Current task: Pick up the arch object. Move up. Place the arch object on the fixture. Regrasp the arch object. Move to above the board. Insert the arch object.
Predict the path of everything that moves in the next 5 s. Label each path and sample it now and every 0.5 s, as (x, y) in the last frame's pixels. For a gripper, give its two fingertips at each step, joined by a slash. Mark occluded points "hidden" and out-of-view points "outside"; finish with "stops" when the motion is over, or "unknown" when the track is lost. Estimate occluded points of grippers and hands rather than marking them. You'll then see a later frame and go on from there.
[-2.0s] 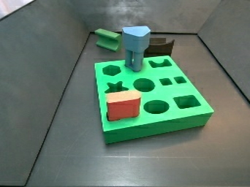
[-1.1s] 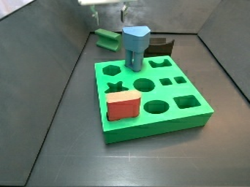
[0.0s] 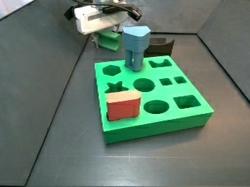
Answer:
green arch block: (108, 40) (108, 40) (109, 36) (110, 33) (110, 25) (111, 15) (111, 5) (119, 2) (132, 5) (144, 8) (153, 1)
gripper: (114, 41)/(99, 47) (110, 43)/(103, 45) (111, 42)/(104, 45) (112, 38)/(105, 41) (111, 26)/(104, 29) (111, 12)/(103, 15) outside (121, 3)/(111, 5) (137, 8)/(125, 9) (151, 9)/(139, 10) (158, 3)/(146, 3)

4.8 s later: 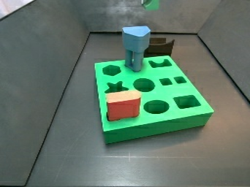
green arch block: (151, 1) (157, 0) (157, 3) (156, 21) (156, 31) (156, 34) stops
gripper: (156, 4)/(144, 5) (163, 3)/(151, 3) (161, 10)/(150, 10) (159, 33)/(149, 32) (159, 44)/(149, 44) (165, 45)/(144, 44) (169, 30)/(146, 29) (173, 15)/(148, 14) (178, 1)/outside stops

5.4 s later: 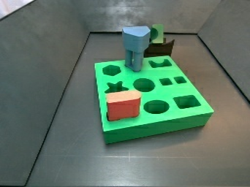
green arch block: (157, 34) (157, 34) (157, 34) (157, 34) (157, 34) (157, 34) (157, 34) (158, 28) (158, 13) (158, 2) hidden
gripper: outside outside outside (171, 5)/(144, 4) (166, 25)/(142, 24) (164, 38)/(142, 38) (165, 42)/(142, 42) (161, 35)/(150, 35) (165, 15)/(155, 14) outside outside

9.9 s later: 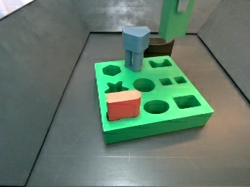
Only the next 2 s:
green arch block: (176, 16) (176, 34) (169, 44) (163, 47) (161, 48)
gripper: (183, 13)/(175, 8) (179, 37)/(176, 31) (172, 45)/(168, 39) (165, 51)/(162, 44) (168, 49)/(164, 42)

